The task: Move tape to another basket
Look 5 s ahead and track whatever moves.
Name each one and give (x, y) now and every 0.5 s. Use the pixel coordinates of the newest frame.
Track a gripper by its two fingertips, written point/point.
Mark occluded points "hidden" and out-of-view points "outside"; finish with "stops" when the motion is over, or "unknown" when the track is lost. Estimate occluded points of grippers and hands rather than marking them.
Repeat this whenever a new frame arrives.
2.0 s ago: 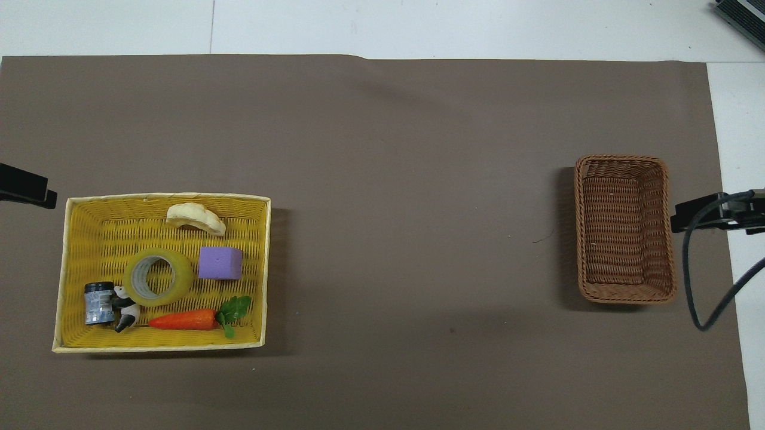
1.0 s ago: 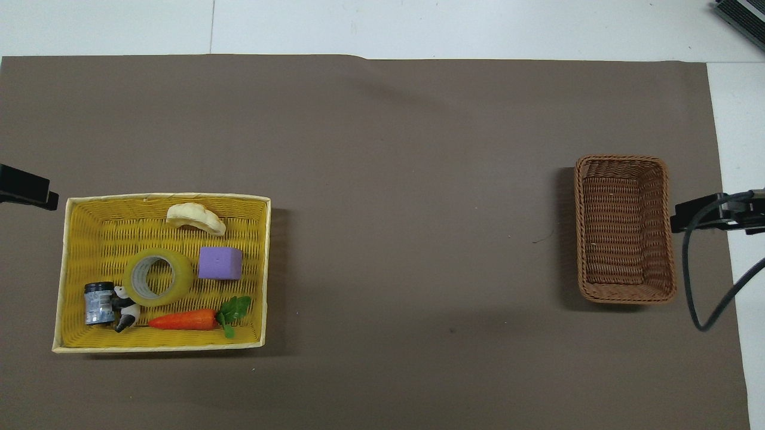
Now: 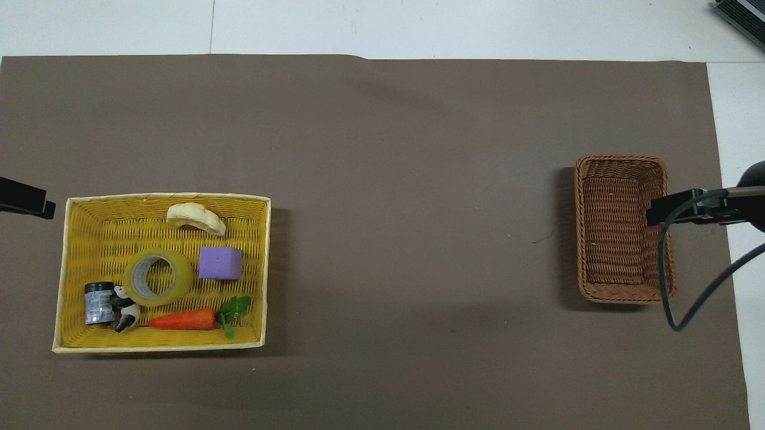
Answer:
yellow tape roll: (158, 276) (158, 276) (158, 276) (158, 276) (158, 276) (161, 277) (137, 251) (191, 235) (278, 237) (339, 239) (373, 242)
robot's left gripper: (49, 211)/outside (82, 219)/(24, 219) (131, 243)/(83, 243) (153, 267)/(109, 267) (153, 275)/(128, 275) (140, 276)/(130, 275) (117, 252)/(106, 253) (172, 235)/(162, 237) (258, 241)/(248, 243) (326, 245)/(315, 247) (354, 239)/(343, 242)
robot's right gripper: (705, 220)/(640, 221) (648, 214)/(589, 216) (593, 213)/(538, 217) (528, 209)/(478, 214) (480, 211)/(431, 210) (435, 212)/(389, 197) (409, 219)/(365, 197) (401, 225)/(356, 202) (398, 231)/(353, 210) (411, 241)/(364, 226) (424, 245)/(382, 237)

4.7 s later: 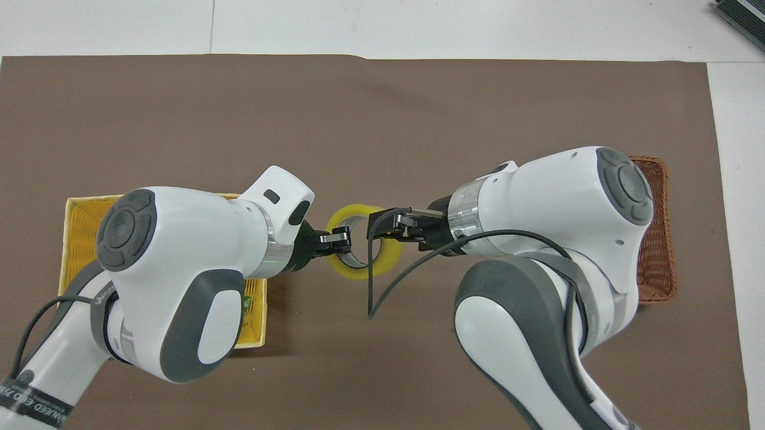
yellow tape roll: (363, 241) (381, 242) (395, 242) (402, 241) (435, 236) (490, 237) (601, 265) (627, 243) (627, 228) (634, 234) (625, 241)
robot's left gripper: (344, 244)/(334, 246) (361, 243)/(351, 245) (382, 236)/(354, 243) (368, 215)/(321, 237) (266, 210)/(214, 233) (143, 217)/(84, 227) (74, 219)/(7, 221) (63, 216)/outside stops
robot's right gripper: (421, 244)/(374, 234) (419, 249)/(392, 244) (437, 252)/(417, 248) (438, 250)/(426, 247) (458, 244)/(446, 240) (519, 241)/(508, 239) (628, 259)/(618, 262) (662, 229)/(650, 232) (653, 218)/(643, 222) (664, 221)/(654, 226) (652, 229)/(643, 234)

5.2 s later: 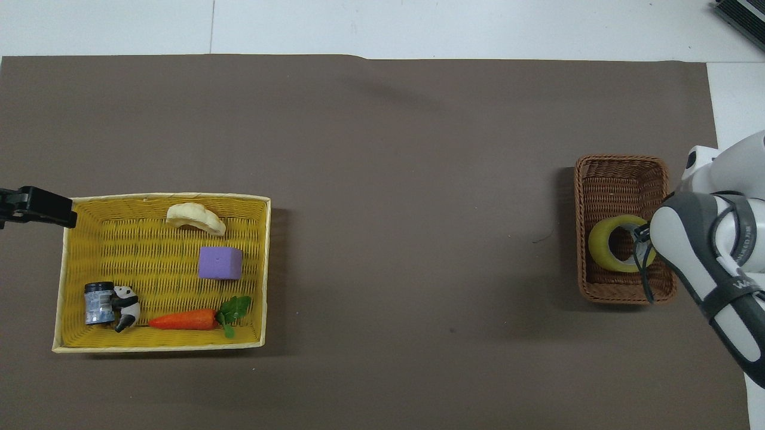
robot's right gripper: (650, 231)/(641, 236) (668, 215)/(631, 230) (620, 206)/(571, 211) (647, 197)/(587, 196) (742, 236)/(667, 229) (736, 243)/(663, 237) (753, 243)/(680, 239) (752, 240)/(679, 236) stops

